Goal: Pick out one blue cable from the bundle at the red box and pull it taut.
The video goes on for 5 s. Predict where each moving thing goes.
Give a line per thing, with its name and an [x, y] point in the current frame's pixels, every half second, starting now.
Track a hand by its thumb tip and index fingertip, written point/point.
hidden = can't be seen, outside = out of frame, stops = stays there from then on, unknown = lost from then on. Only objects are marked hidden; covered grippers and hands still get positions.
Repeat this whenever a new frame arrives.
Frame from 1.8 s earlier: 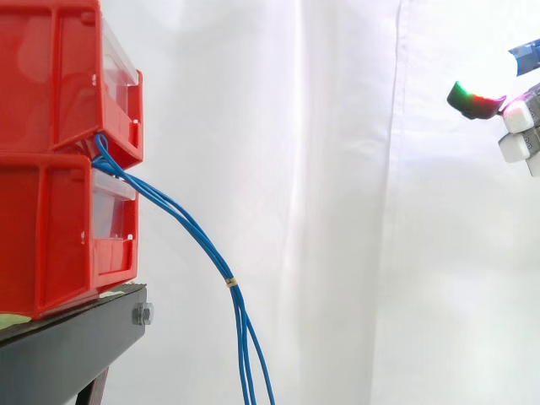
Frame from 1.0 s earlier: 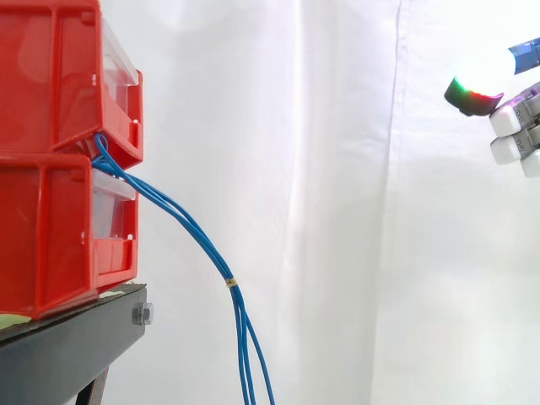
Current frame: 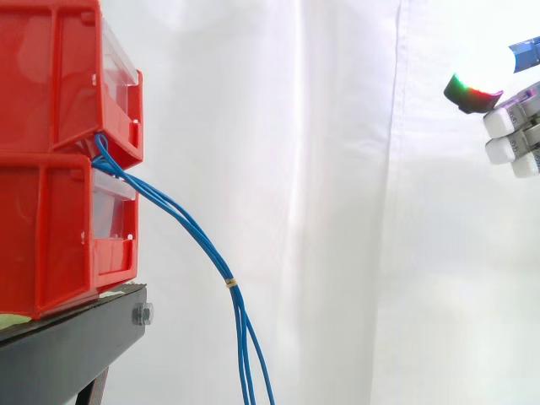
five-fingered robot hand: [538, 0]/[464, 73] [538, 0]/[464, 73] [538, 0]/[464, 73] [538, 0]/[464, 73] [538, 0]/[469, 82] [538, 43]/[457, 142] [513, 92]/[395, 190] [471, 121]/[350, 213] [420, 198]/[310, 281] [393, 200]/[289, 273] [353, 255]/[247, 330]

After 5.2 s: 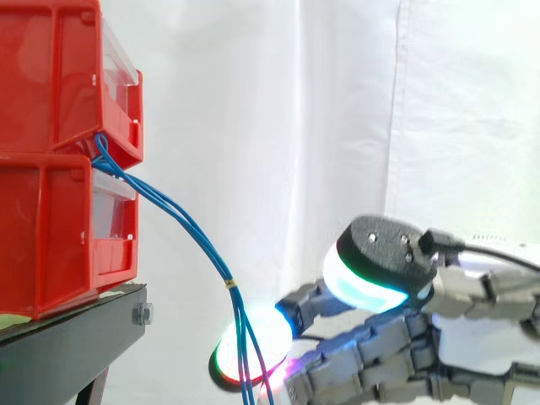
five-fingered robot hand: [337, 277]/[229, 353] [312, 274]/[200, 348] [285, 278]/[165, 353] [283, 290]/[157, 371] [254, 292]/[112, 373] [259, 285]/[114, 373] [260, 278]/[119, 363] [264, 273]/[131, 357] [275, 267]/[150, 352] [274, 257]/[161, 335] [264, 262]/[166, 325]

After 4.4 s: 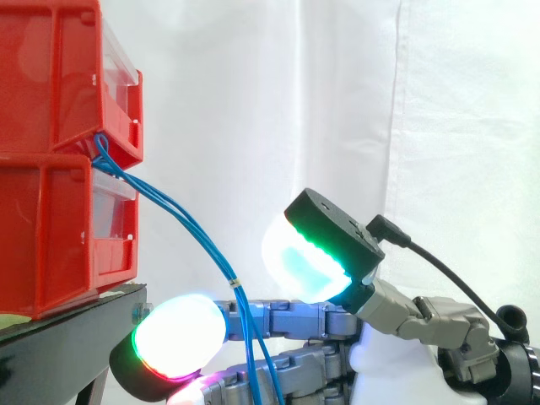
five-fingered robot hand: [276, 256]/[160, 337] [266, 261]/[165, 327] [256, 267]/[170, 317] [255, 253]/[172, 317] [256, 248]/[174, 319] [256, 259]/[190, 307] [259, 229]/[184, 300] [256, 231]/[178, 307] [246, 261]/[185, 302] [252, 243]/[178, 299] [250, 233]/[168, 290]

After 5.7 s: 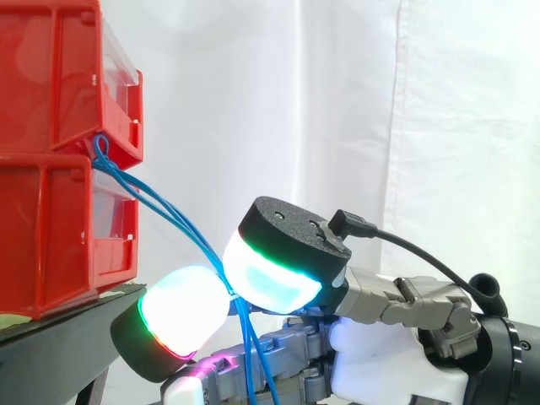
blue cable bundle: [215, 260] [216, 259] [216, 258] [216, 258] [215, 260] [214, 261] [216, 265] [217, 266] [223, 271] [228, 275] [234, 277]
five-fingered robot hand: [238, 269]/[170, 307] [243, 256]/[174, 305] [248, 243]/[178, 304] [250, 238]/[181, 306] [249, 247]/[181, 315] [249, 253]/[181, 321] [240, 277]/[186, 322] [241, 279]/[189, 321] [246, 282]/[199, 322] [251, 285]/[209, 322] [257, 287]/[219, 320]

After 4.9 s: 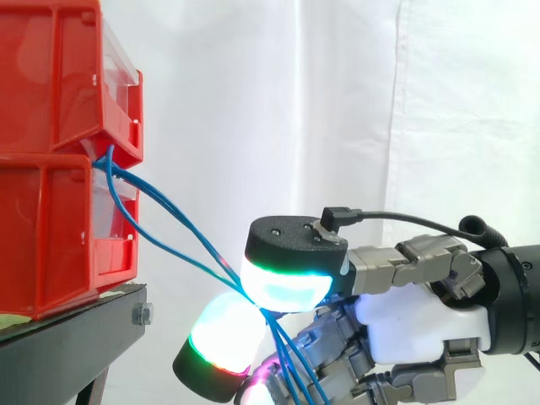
blue cable bundle: [233, 279] [240, 269] [247, 258] [254, 247] [253, 248] [253, 250] [255, 252] [257, 254] [258, 255] [261, 256] [264, 257]
five-fingered robot hand: [255, 288]/[218, 323] [265, 284]/[224, 310] [275, 280]/[231, 296] [284, 277]/[238, 283] [281, 252]/[239, 286] [278, 243]/[242, 286] [275, 244]/[245, 286] [273, 245]/[248, 286] [274, 247]/[251, 289] [278, 250]/[254, 291] [283, 253]/[257, 292]

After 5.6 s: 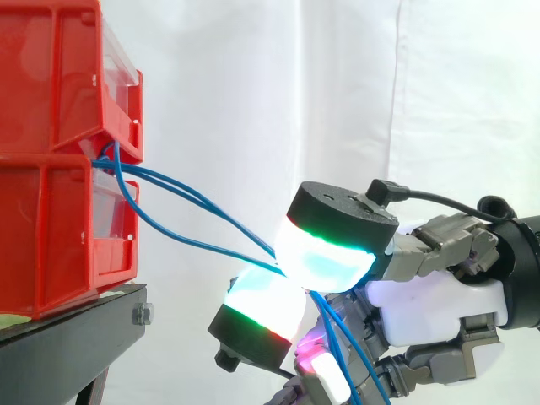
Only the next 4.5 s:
blue cable bundle: [267, 257] [263, 256] [256, 256] [256, 256] [257, 256] [258, 257] [261, 261] [267, 259] [273, 256] [277, 258]
five-fingered robot hand: [289, 256]/[262, 293] [283, 252]/[258, 291] [272, 256]/[244, 295] [271, 256]/[245, 297] [265, 245]/[249, 296] [264, 242]/[254, 297] [270, 251]/[259, 298] [277, 247]/[267, 294] [286, 244]/[277, 291] [298, 256]/[285, 296]

